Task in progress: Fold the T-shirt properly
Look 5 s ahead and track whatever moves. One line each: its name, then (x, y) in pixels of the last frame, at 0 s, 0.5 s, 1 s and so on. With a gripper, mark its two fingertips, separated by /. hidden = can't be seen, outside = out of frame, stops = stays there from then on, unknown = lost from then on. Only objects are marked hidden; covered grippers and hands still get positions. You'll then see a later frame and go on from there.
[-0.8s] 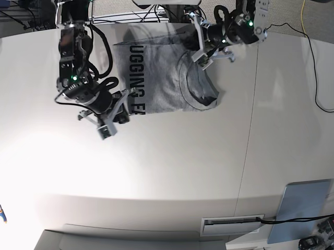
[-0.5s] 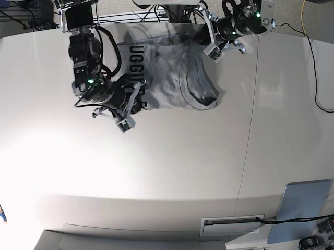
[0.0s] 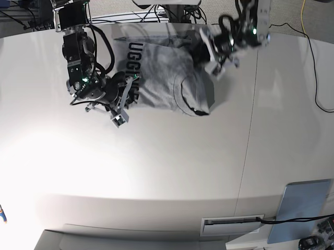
grey printed T-shirt: (165, 74) (166, 81) (167, 86) (168, 89) (169, 96) (172, 100) (175, 105) (177, 106) stops
robot's left gripper: (198, 62)/(195, 60) (213, 106)/(210, 105) (208, 70)/(205, 68) (210, 86)/(207, 84) (203, 121)/(200, 119) (205, 134)/(195, 130) (194, 124)/(193, 124) (216, 125)/(213, 124) (239, 145)/(229, 143) (242, 123)/(242, 123) (276, 65)/(275, 65)
robot's right gripper: (129, 96)/(127, 97) (124, 96)/(122, 97) (110, 106)/(108, 107) (123, 81)/(121, 82) (132, 63)/(131, 63) (128, 64)/(126, 64) (128, 64)/(126, 64) (127, 66)/(126, 67) (127, 68)/(126, 68) (121, 69)/(121, 69) (79, 27)/(79, 27)

